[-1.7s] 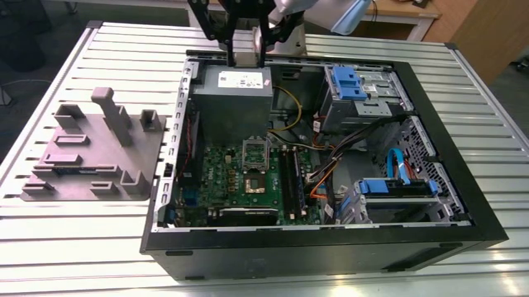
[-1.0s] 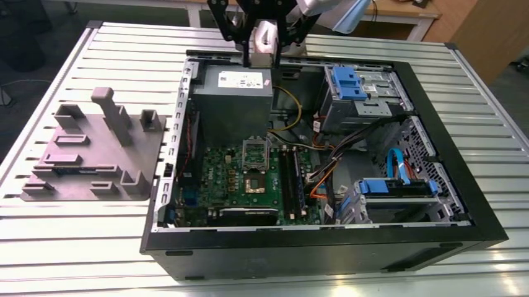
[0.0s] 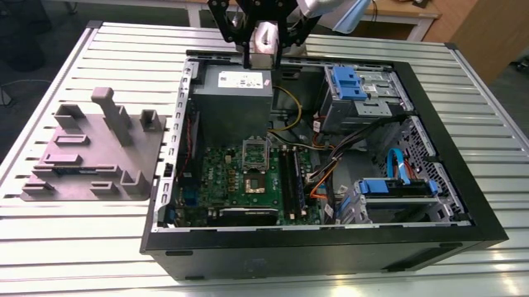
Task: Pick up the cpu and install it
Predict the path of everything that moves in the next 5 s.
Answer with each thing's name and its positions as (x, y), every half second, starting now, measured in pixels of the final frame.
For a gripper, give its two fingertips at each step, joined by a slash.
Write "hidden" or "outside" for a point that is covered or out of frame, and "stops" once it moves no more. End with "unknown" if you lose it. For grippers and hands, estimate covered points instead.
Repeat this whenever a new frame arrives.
square silver CPU chip: (262, 61) (262, 61) (262, 62) (262, 64) (261, 67) (261, 70) (261, 72) (261, 73) (261, 73) (261, 73) (261, 79)
gripper: (275, 67)/(249, 67) (275, 67)/(249, 68) (275, 68)/(249, 68) (275, 71)/(249, 71) (275, 73)/(249, 73) (275, 77)/(249, 77) (274, 79)/(249, 79) (274, 79)/(249, 79) (274, 79)/(249, 79) (275, 79)/(249, 79) (274, 84)/(248, 84)

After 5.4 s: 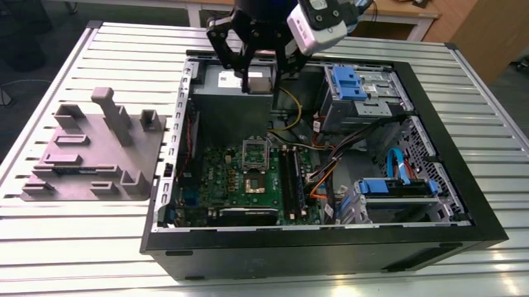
square silver CPU chip: (260, 85) (260, 94) (260, 100) (259, 105) (259, 110) (258, 114) (258, 119) (258, 124) (258, 128) (258, 132) (257, 136)
gripper: (274, 92)/(248, 92) (274, 99)/(248, 100) (274, 107)/(248, 107) (273, 112)/(248, 112) (273, 116)/(248, 117) (272, 120)/(248, 120) (272, 126)/(248, 126) (272, 130)/(249, 130) (272, 134)/(249, 134) (272, 138)/(249, 138) (272, 142)/(249, 142)

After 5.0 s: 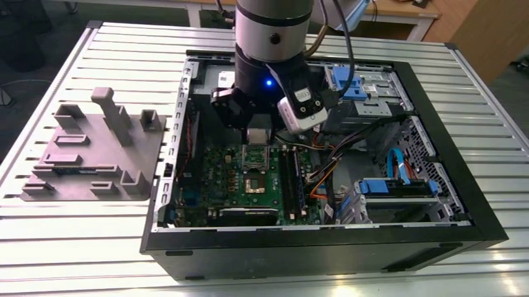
square silver CPU chip: (257, 136) (257, 136) (257, 136) (257, 136) (257, 137) (257, 143) (257, 149) (257, 155) (258, 159) (259, 162) (259, 165)
gripper: (272, 142)/(249, 142) (272, 143)/(249, 143) (272, 142)/(249, 142) (272, 142)/(249, 142) (272, 142)/(249, 142) (272, 147)/(249, 147) (272, 157)/(249, 157) (272, 161)/(250, 161) (274, 164)/(251, 165) (274, 167)/(252, 168) (274, 170)/(252, 171)

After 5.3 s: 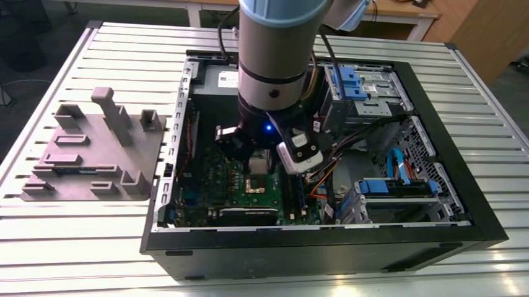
square silver CPU chip: (259, 167) (258, 168) (258, 169) (258, 171) (258, 173) (257, 176) (257, 178) stops
gripper: (273, 172)/(252, 172) (273, 174)/(252, 175) (273, 175)/(252, 175) (273, 176)/(252, 176) (273, 179)/(252, 179) (272, 182)/(252, 182) (272, 184)/(252, 184) stops

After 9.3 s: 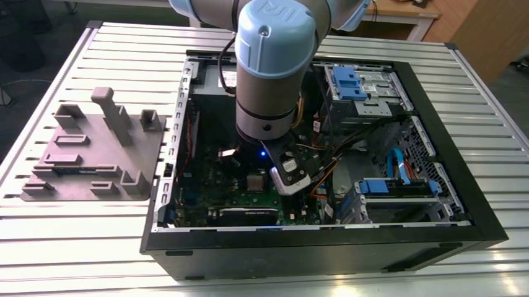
gripper: (270, 187)/(250, 187) (270, 187)/(250, 187) (270, 187)/(250, 187) (272, 187)/(248, 187) (272, 184)/(248, 185) (267, 182)/(252, 182) (261, 182)/(258, 182) stops

